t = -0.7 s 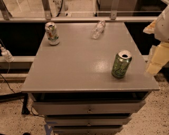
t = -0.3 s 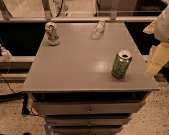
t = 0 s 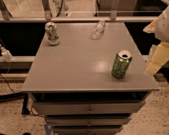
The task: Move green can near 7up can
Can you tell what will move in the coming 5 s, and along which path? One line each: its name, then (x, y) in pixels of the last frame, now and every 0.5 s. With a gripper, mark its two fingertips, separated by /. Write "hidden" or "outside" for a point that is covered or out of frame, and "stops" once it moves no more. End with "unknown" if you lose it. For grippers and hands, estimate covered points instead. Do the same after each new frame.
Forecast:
green soda can: (121, 64) (121, 64) (121, 64) (121, 64) (121, 64) (119, 62) (115, 55) (112, 50) (110, 44) (96, 36) (77, 28)
robot gripper with yellow fingers: (146, 74)/(144, 30) (145, 71)/(146, 32) (141, 71)/(145, 38) (131, 76)/(135, 46) (121, 75)/(127, 53) (114, 70)/(121, 54) (109, 61)/(116, 46) (106, 56)/(114, 41) (103, 51)/(111, 35) (90, 41)/(98, 27) (71, 33)/(78, 21)

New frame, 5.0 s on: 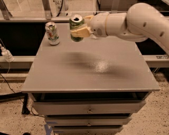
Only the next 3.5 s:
green soda can: (77, 28) (67, 31) (63, 33) (62, 33) (62, 35) (63, 33) (65, 34) (65, 34)
robot gripper with yellow fingers: (71, 33)/(78, 21) (61, 36)/(68, 24) (57, 37)/(64, 26) (56, 38)/(63, 27) (56, 39)/(63, 28) (57, 37)/(64, 26) (57, 41)/(67, 23) (60, 44)/(73, 22)

